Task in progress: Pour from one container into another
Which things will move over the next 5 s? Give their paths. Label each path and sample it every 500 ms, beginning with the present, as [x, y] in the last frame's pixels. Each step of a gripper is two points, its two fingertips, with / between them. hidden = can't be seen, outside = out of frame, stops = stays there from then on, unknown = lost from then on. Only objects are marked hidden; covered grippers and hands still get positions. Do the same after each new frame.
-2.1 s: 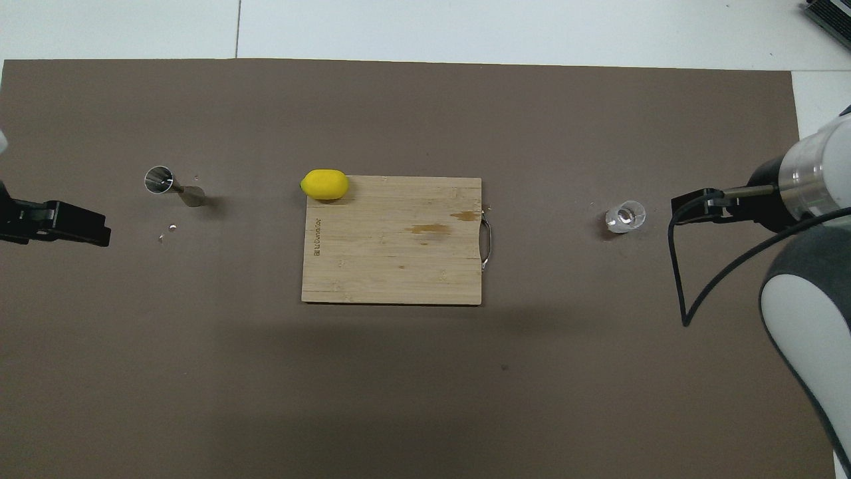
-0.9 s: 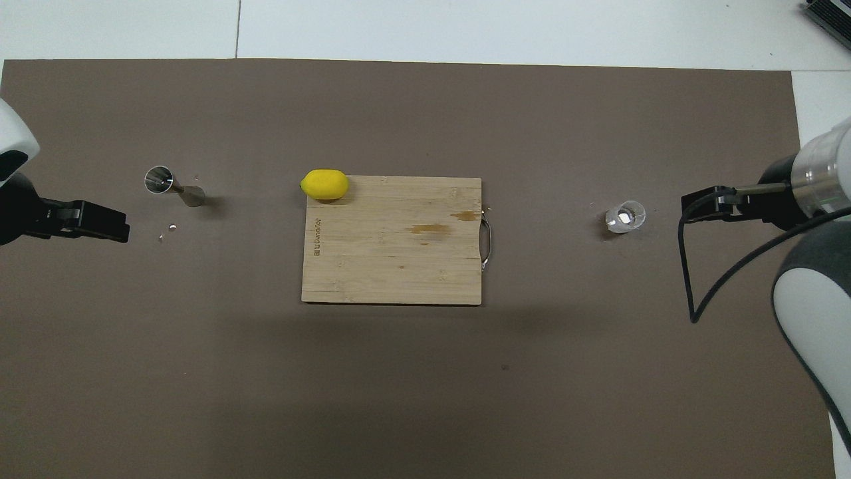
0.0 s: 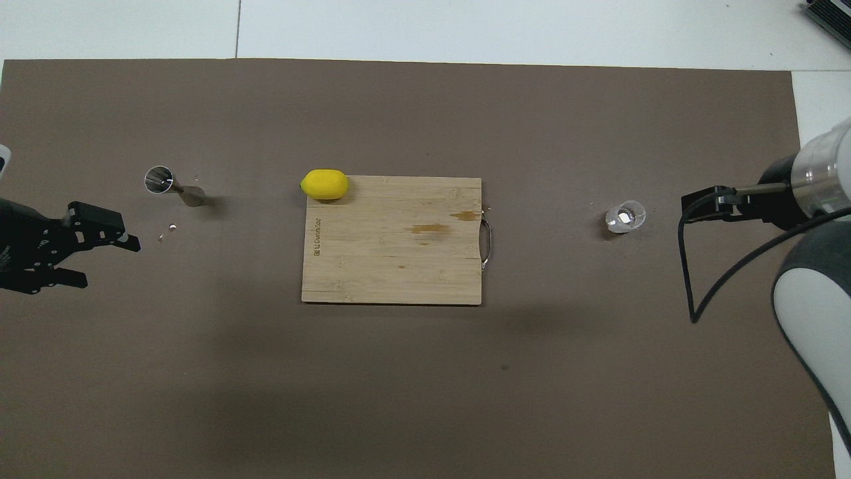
steel jigger: [174, 186] [174, 186] [174, 186] [174, 186] [174, 186] [174, 186] [174, 186] [174, 186] [174, 186] [174, 185] [204, 182]
robot's left gripper: [136, 244]/[87, 278] [132, 194]/[124, 252] [128, 173]/[155, 221] [116, 171]/[148, 204] [133, 160]/[167, 188] [142, 161]/[175, 188] [148, 165]/[177, 188] [150, 167]/[178, 189] [151, 167]/[177, 188] [157, 169]/[175, 184] [162, 160]/[180, 176]

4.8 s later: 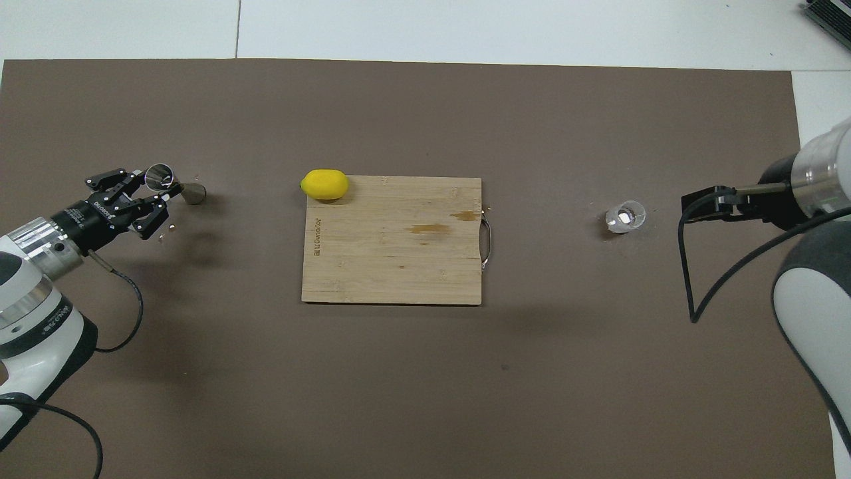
steel jigger: [174, 184] [250, 179] [325, 175] [398, 187] [430, 197] stops
robot's left gripper: [159, 168]/[177, 183] [205, 143]/[220, 164] [317, 151]/[329, 175] [400, 169]/[413, 194] [430, 181]/[444, 204] [434, 180]/[446, 202] [432, 181]/[445, 203] [428, 177]/[450, 215] [430, 166]/[454, 213] [363, 133]/[382, 188] [216, 97]/[241, 153]
robot's right gripper: [763, 213]/[690, 214] [763, 213]/[690, 214] [763, 213]/[690, 214] [763, 213]/[690, 214] [763, 213]/[690, 214] [771, 217]/[697, 217] [801, 221]/[727, 216] [794, 213]/[721, 202] [769, 213]/[706, 185] [730, 218]/[686, 173] [699, 214]/[678, 164]

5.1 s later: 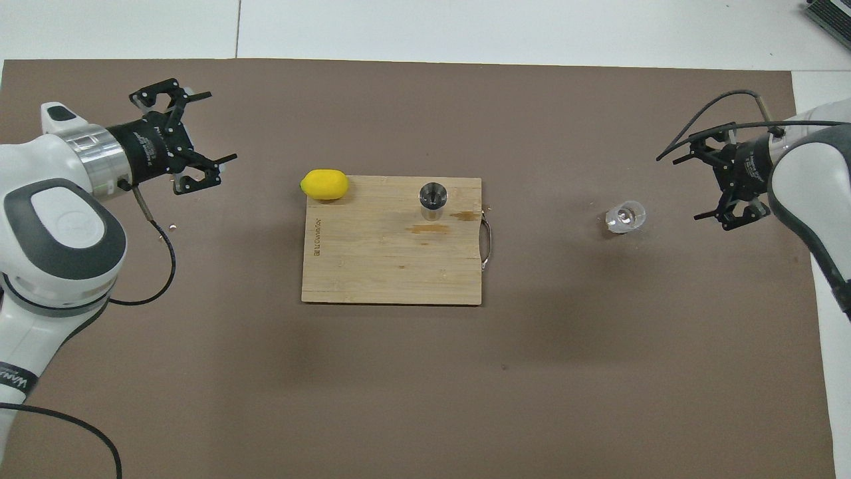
small clear glass: [625, 217] [625, 217] [625, 217] [625, 217] [625, 217] [625, 217] [625, 217] [625, 217] [625, 214] [611, 199] [581, 175]
robot's left gripper: [199, 93]/[225, 150] [127, 90]/[142, 149] [156, 148]/[126, 190] [161, 202]/[105, 216] [116, 227]/[47, 235] [102, 232]/[30, 240] [88, 247]/[11, 255] [93, 237]/[17, 243] [112, 238]/[37, 241] [113, 241]/[39, 243] [117, 234]/[44, 236]
robot's right gripper: [696, 213]/[678, 163] [680, 212]/[669, 164] [668, 216]/[661, 170] [667, 230]/[657, 185] [655, 239]/[647, 194] [642, 243]/[636, 197] [634, 240]/[631, 195] [627, 240]/[624, 197] [620, 228]/[619, 205] [611, 212]/[612, 187] [577, 188]/[580, 162]

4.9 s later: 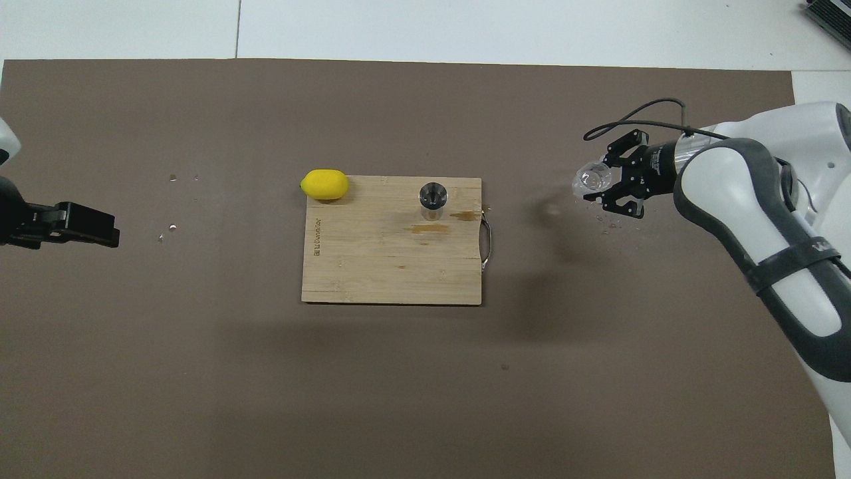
small clear glass: [593, 180] [545, 164] [497, 162] [477, 168] [461, 173] hidden hidden hidden hidden hidden hidden
robot's right gripper: [586, 195]/[588, 170] [543, 182]/[547, 155] [500, 182]/[504, 155] [487, 184]/[488, 155] [475, 190]/[473, 161] [473, 191]/[468, 163] [475, 190]/[469, 162] [471, 190]/[462, 162] [473, 189]/[462, 162] [473, 190]/[463, 163] [468, 195]/[460, 168]

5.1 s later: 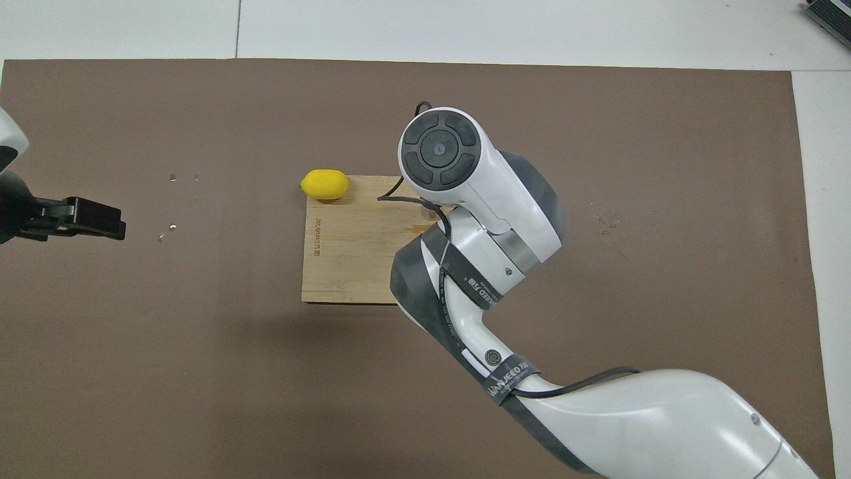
small clear glass: hidden hidden [512, 175] [568, 188] [597, 200] [604, 212] [625, 220] [646, 227] [646, 228] hidden [646, 228]
robot's right gripper: [467, 196]/[459, 168] [481, 189]/[477, 162] [513, 190]/[513, 164] [574, 200]/[573, 175] [594, 215]/[592, 191] [600, 227]/[597, 204] [617, 236]/[614, 212] [649, 240]/[646, 205] [655, 245]/[640, 199] [630, 248]/[589, 222] [669, 225]/[614, 213]

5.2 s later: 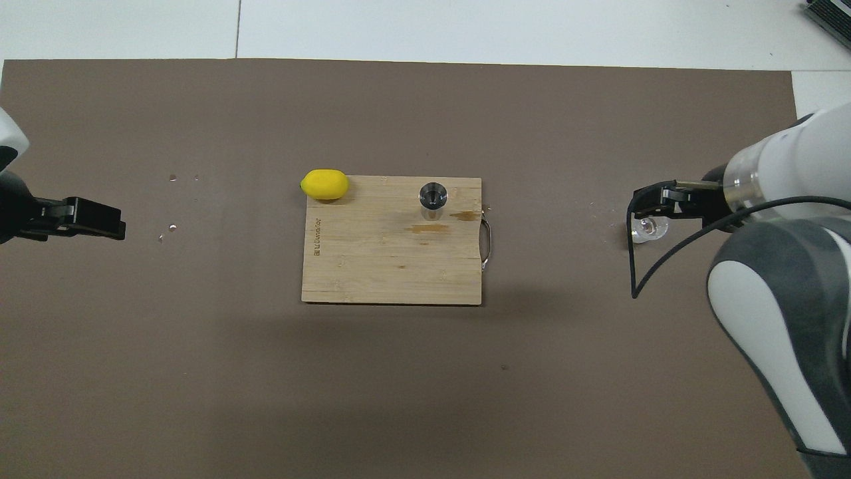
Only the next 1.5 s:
robot's right gripper: [701, 220]/[639, 211] [767, 221]/[693, 220] [760, 236]/[687, 237] [757, 237]/[684, 237]

